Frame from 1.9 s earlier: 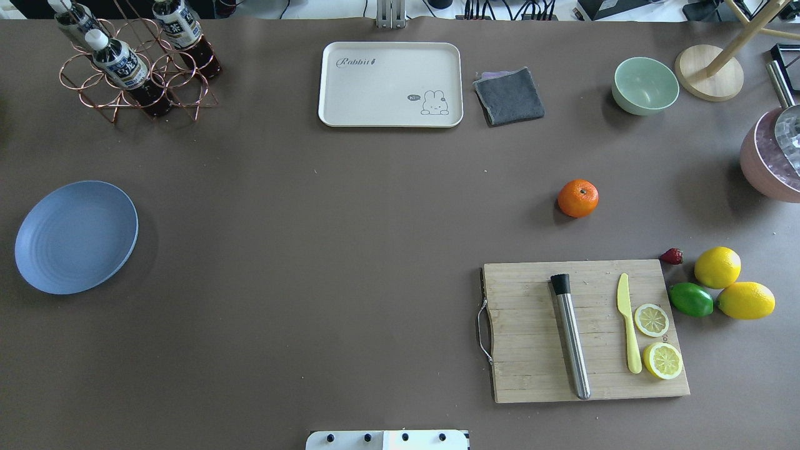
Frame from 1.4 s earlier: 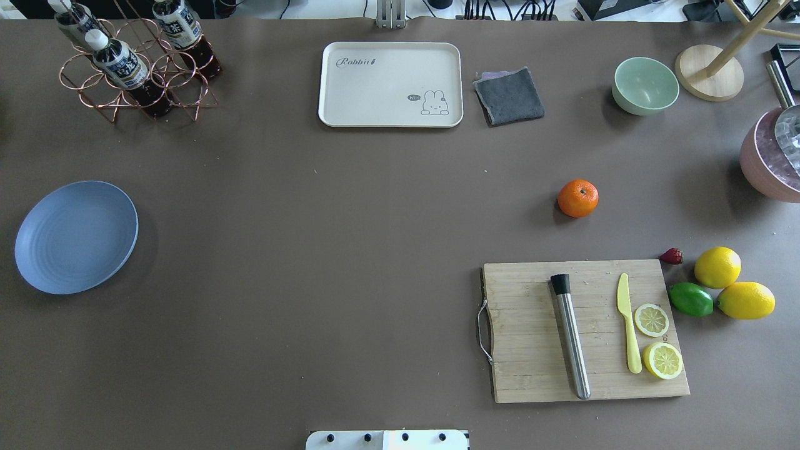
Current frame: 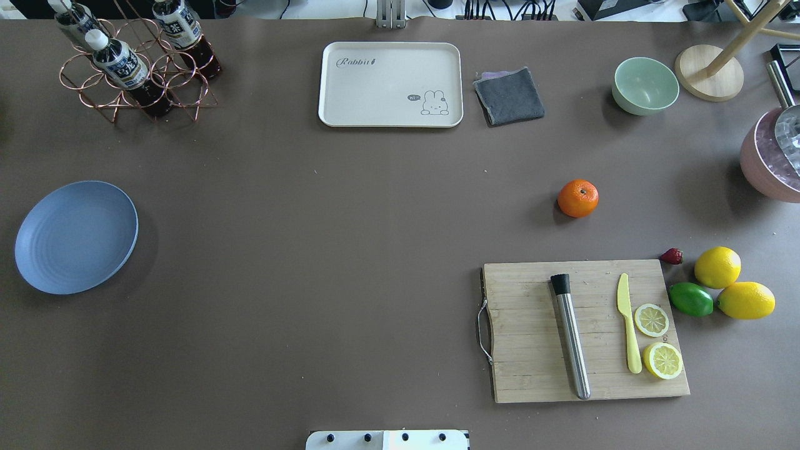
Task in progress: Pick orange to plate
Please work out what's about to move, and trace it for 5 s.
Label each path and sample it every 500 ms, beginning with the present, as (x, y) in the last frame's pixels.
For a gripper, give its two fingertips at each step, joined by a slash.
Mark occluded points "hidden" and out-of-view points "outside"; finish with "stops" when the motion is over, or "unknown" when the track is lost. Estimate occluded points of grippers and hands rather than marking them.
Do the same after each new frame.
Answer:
robot's left gripper: outside outside outside outside outside outside outside outside outside/(11, 235) outside/(24, 248) (8, 231)/(39, 242)

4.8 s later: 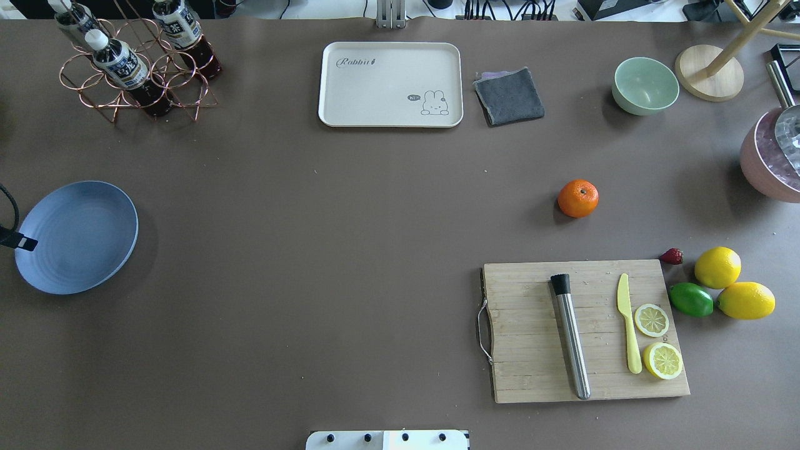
blue plate: (76, 238) (79, 238) (83, 239) (96, 227) (152, 189) (258, 188) (349, 210) (392, 239) (402, 243) (400, 232) (400, 233)
robot's left gripper: (0, 235)/(32, 248) (14, 229)/(44, 237) (36, 232)/(37, 232) (55, 215)/(57, 215) (96, 191)/(98, 191) (199, 199)/(201, 198) (295, 225)/(297, 225) (344, 263)/(345, 262) (344, 247)/(347, 246) (316, 245)/(352, 230) (305, 231)/(346, 214)
robot's right gripper: outside outside outside outside outside (739, 149)/(784, 153) (654, 148)/(698, 151) (629, 153)/(674, 154) (615, 154)/(660, 157) (601, 164)/(647, 166) (563, 178)/(608, 180)

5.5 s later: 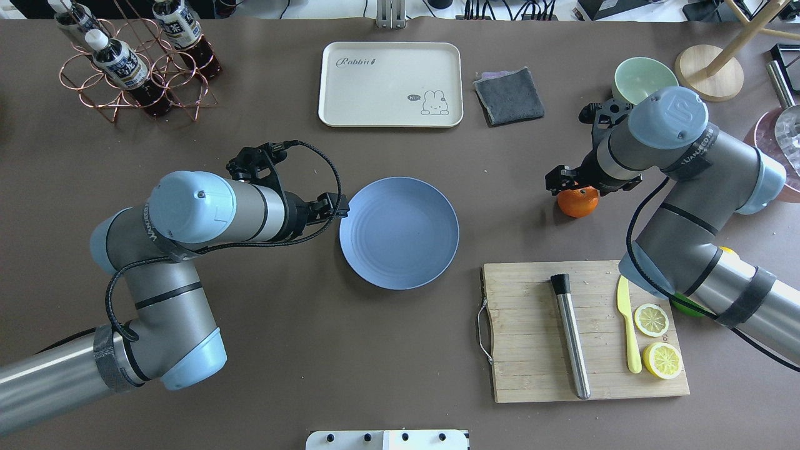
orange: (578, 199) (576, 198) (562, 188) (521, 183) (456, 214) (417, 232) (401, 232) stops
robot's left gripper: (303, 228)/(344, 211) (303, 228)/(344, 212) (292, 215)/(334, 199) (208, 162)/(254, 160) (102, 131)/(150, 136) (17, 144)/(68, 147) outside/(35, 156) outside/(33, 158) outside/(21, 163) outside outside
robot's right gripper: (554, 191)/(598, 191) (556, 197)/(599, 197) (549, 186)/(584, 186) (502, 176)/(540, 179) (437, 210)/(475, 210) (396, 231)/(434, 229) (383, 231)/(419, 229) (374, 227)/(420, 224) (392, 202)/(442, 201) (529, 156)/(585, 150) (728, 137)/(782, 124)

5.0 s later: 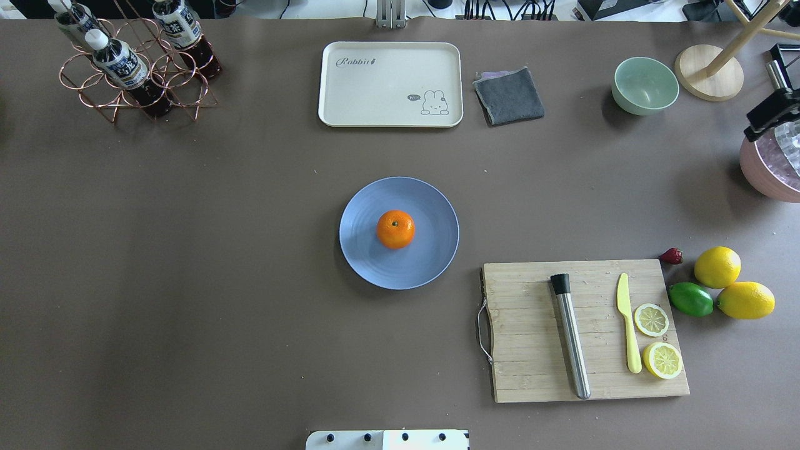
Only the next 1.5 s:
robot's right gripper: (743, 138)/(797, 125) outside outside outside

